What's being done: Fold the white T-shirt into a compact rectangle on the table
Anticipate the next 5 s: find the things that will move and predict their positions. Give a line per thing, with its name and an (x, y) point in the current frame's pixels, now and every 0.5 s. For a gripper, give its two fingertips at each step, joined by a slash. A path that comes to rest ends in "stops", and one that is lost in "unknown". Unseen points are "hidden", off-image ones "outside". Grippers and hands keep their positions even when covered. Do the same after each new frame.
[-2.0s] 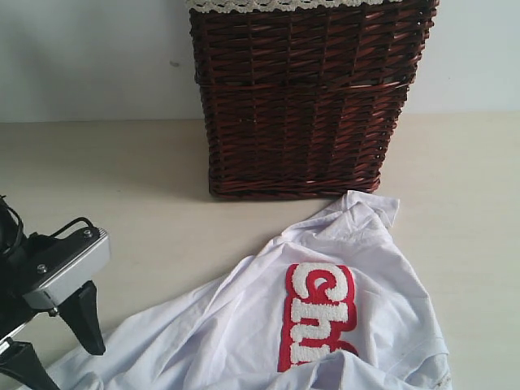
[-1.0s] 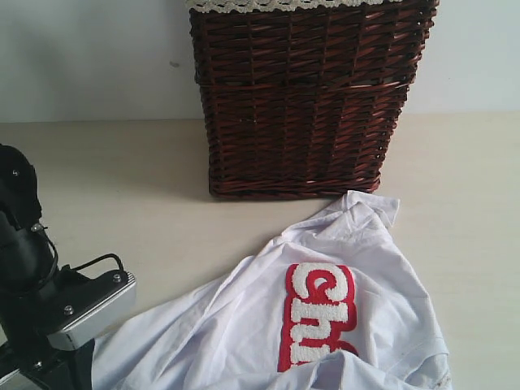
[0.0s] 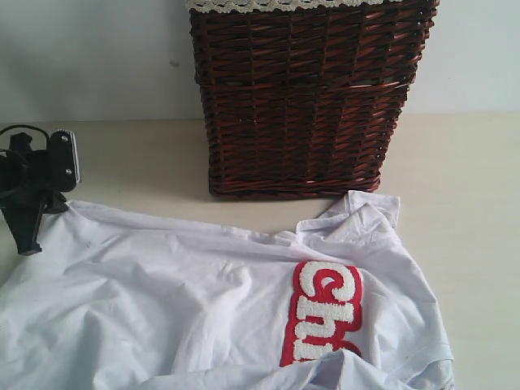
white T-shirt: (224, 305) (209, 300) (203, 297) (203, 297) (203, 297) (203, 297) (203, 297) (203, 297) (203, 297) (207, 297) (256, 292)
robot's left gripper: (66, 207)/(66, 211) (62, 164)/(65, 168) (32, 100)/(71, 137) outside outside stops
robot's right gripper: outside outside outside outside outside outside outside (423, 214)/(423, 213) (371, 243)/(372, 241) (376, 280)/(378, 278) (430, 249)/(432, 248)

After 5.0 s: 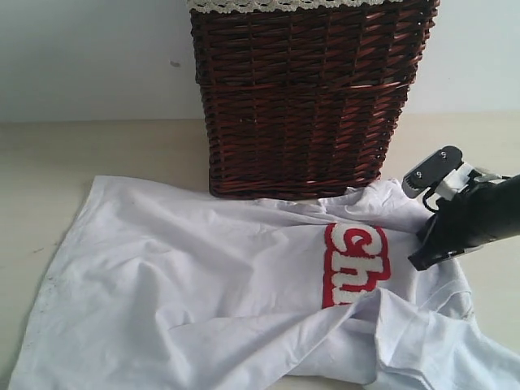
robot's right gripper: (427, 251)/(430, 249) (408, 225)/(432, 205) (437, 380)/(424, 326) (444, 374)/(441, 321) (436, 374)/(435, 351) outside/(436, 388) outside outside outside (395, 322)/(395, 322) (386, 385)/(386, 384)

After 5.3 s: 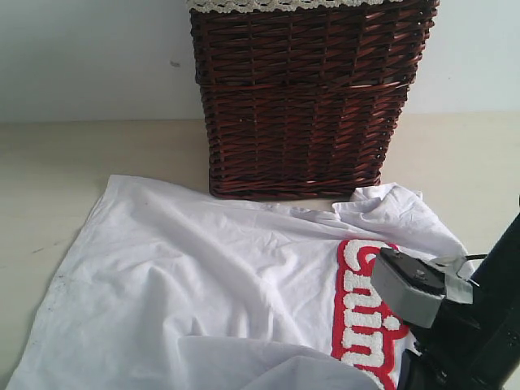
white T-shirt: (258, 297) (258, 297) (258, 297) (257, 297) (272, 295) (295, 292) (304, 292) (304, 292) (306, 293) (309, 293) (312, 291)
robot's right gripper: outside (380, 251)/(381, 251) outside outside (410, 303)/(410, 303) (457, 264)/(457, 264) (481, 161)/(510, 149) (459, 203)/(486, 189) (496, 238)/(497, 237) (480, 273)/(505, 238) (507, 113)/outside

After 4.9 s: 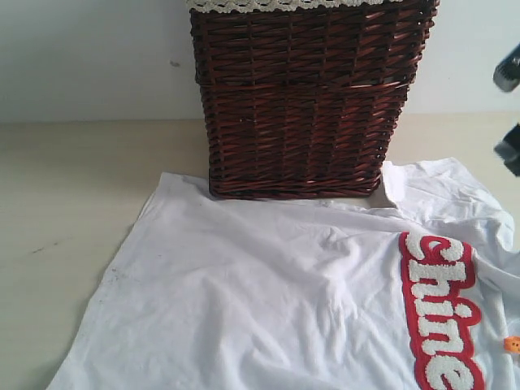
white T-shirt: (312, 291) (313, 289) (320, 284) (328, 281) (328, 281) (330, 281) (333, 279) stops
robot's right gripper: (500, 147)/outside (473, 208)/(473, 208) (464, 185)/(464, 185) (465, 138)/(466, 138) (466, 291)/(466, 291) (513, 370)/(513, 370) outside (517, 310)/outside outside stops

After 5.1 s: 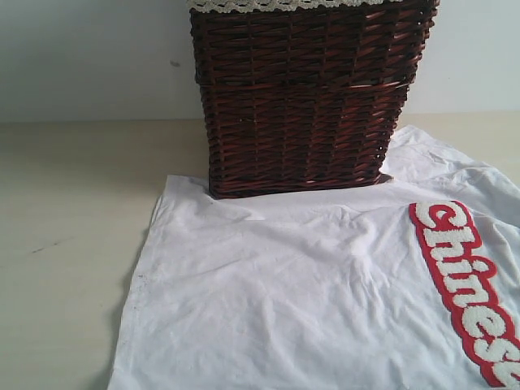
robot's right gripper: outside (472, 348)/(472, 348) outside outside outside outside outside outside outside outside outside

